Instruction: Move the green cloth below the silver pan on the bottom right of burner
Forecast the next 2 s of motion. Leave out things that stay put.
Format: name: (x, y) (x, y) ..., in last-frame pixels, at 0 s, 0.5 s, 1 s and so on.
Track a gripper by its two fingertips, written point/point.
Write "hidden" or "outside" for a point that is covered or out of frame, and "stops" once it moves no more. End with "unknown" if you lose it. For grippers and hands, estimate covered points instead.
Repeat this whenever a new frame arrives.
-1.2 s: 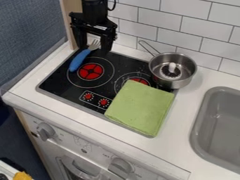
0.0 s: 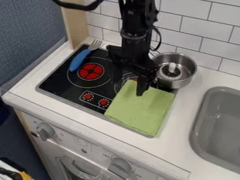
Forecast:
green cloth: (140, 107) (140, 107) (132, 104) (111, 97) (90, 89)
black robot gripper: (116, 83)/(140, 95) (122, 94)/(145, 107) (118, 98)/(140, 110) (98, 90)/(117, 102) (77, 82)/(95, 94)

